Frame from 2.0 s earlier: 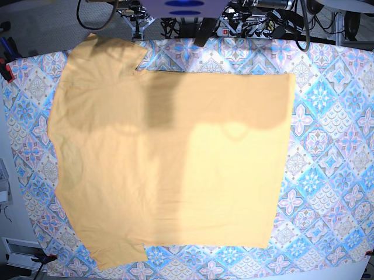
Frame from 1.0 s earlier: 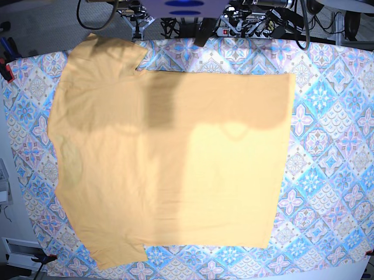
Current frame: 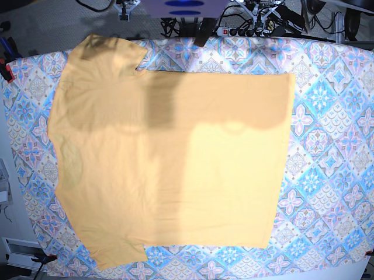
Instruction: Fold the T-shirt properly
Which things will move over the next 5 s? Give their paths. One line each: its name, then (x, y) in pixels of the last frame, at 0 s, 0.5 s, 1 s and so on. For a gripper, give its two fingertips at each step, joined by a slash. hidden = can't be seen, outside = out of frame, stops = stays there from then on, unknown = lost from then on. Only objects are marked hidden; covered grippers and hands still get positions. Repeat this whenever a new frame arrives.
robot's left gripper: (253, 1)/(253, 1) outside outside (280, 14)/(280, 14) (288, 53)/(288, 53) (283, 67)/(278, 67) (275, 73)/(269, 75) (287, 67)/(284, 71) (291, 70)/(284, 82) (289, 72)/(283, 85) (284, 75)/(282, 80)
robot's right gripper: outside outside outside outside (68, 10)/(68, 10) (68, 8)/(68, 8) (68, 10)/(68, 10) (67, 12)/(66, 12) stops

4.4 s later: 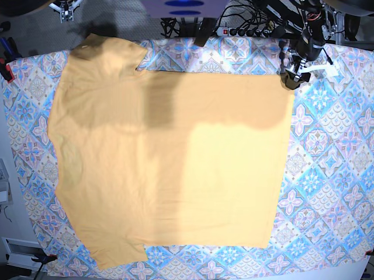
robot's left gripper: (289, 71)/(283, 84) (288, 75)/(284, 83) (280, 76)/(279, 76) stops
robot's right gripper: (67, 13)/(67, 13) (67, 13)/(67, 13) (66, 15)/(66, 15) (67, 17)/(66, 17) (75, 30)/(66, 31) (72, 43)/(64, 44) (73, 58)/(64, 58) (76, 53)/(67, 54) (77, 57)/(68, 58) (79, 51)/(70, 52) (80, 58)/(71, 58)

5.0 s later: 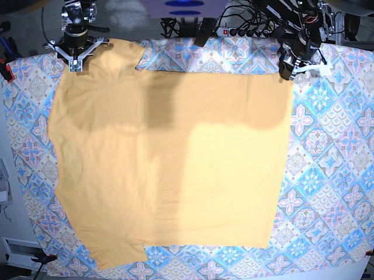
yellow T-shirt: (164, 153) (165, 151) (165, 148) (166, 145) (165, 142) (164, 155) (167, 165) stops
robot's left gripper: (279, 74)/(278, 75) (279, 74)/(278, 75) (281, 63)/(281, 64) (280, 58)/(280, 59) (282, 66)/(281, 66) (286, 91)/(286, 92) (290, 123)/(289, 123) (291, 134)/(291, 135) (293, 134)/(291, 136) (291, 113)/(283, 122) (280, 100)/(274, 109)
robot's right gripper: (80, 58)/(71, 58) (83, 57)/(82, 57) (80, 50)/(79, 50) (71, 47)/(71, 47) (64, 54)/(63, 54) (60, 92)/(59, 92) (64, 123)/(64, 123) (74, 139)/(74, 139) (75, 138)/(72, 138) (73, 134)/(64, 134) (64, 117)/(55, 117)

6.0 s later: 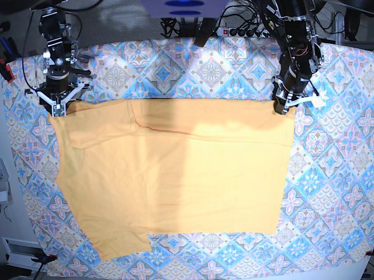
yellow T-shirt: (167, 167) (167, 167) (167, 167) (166, 166) (165, 159) (164, 153) (164, 145) (164, 130) (163, 123) stops
robot's left gripper: (274, 110)/(273, 110) (274, 110)/(273, 110) (274, 109)/(273, 110) (274, 109)/(274, 110) (274, 109)/(274, 110) (274, 107)/(273, 107) (273, 83)/(272, 84) (272, 59)/(272, 59) (273, 51)/(272, 51) (272, 50)/(272, 51) (272, 45)/(268, 51)
robot's right gripper: (61, 108)/(52, 108) (61, 102)/(52, 97) (69, 109)/(63, 102) (71, 105)/(67, 97) (71, 110)/(67, 102) (72, 104)/(71, 103) (62, 81)/(62, 81) (61, 69)/(60, 68) (61, 61)/(61, 60) (60, 61)/(59, 60) (57, 62)/(53, 55)

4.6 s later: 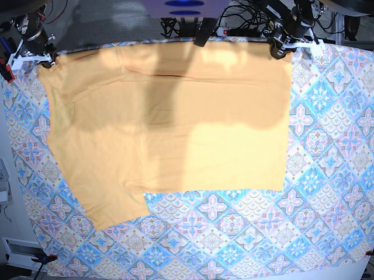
robot's left gripper: (273, 49)/(270, 53) (272, 44)/(268, 50) (285, 32)/(281, 39) (287, 42)/(282, 48) (287, 48)/(283, 54) (292, 84)/(287, 90) (301, 120)/(295, 126) (302, 153)/(296, 160) (297, 167)/(291, 174) (286, 166)/(279, 172) (283, 161)/(276, 167)
robot's right gripper: (56, 61)/(54, 59) (54, 58)/(50, 52) (46, 56)/(42, 49) (45, 57)/(42, 50) (38, 61)/(35, 54) (34, 82)/(30, 75) (53, 120)/(46, 114) (70, 149)/(62, 143) stops

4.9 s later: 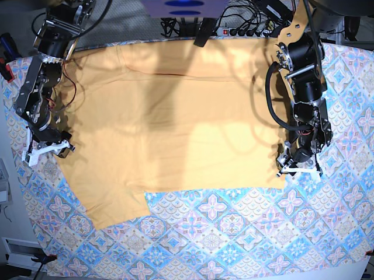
robot's left gripper: (283, 162)/(277, 169) (284, 160)/(277, 166) (289, 160)/(282, 166) (279, 156)/(272, 162) (275, 155)/(275, 155) (277, 152)/(277, 152) (277, 145)/(277, 146) (282, 146)/(281, 147) (281, 143)/(281, 144) stops
robot's right gripper: (69, 149)/(62, 144) (69, 149)/(61, 144) (70, 149)/(62, 144) (70, 149)/(62, 144) (70, 150)/(62, 144) (70, 150)/(62, 144) (70, 162)/(55, 153) (73, 161)/(59, 155) (71, 159)/(65, 156) (65, 140)/(65, 140) (64, 164)/(58, 162)

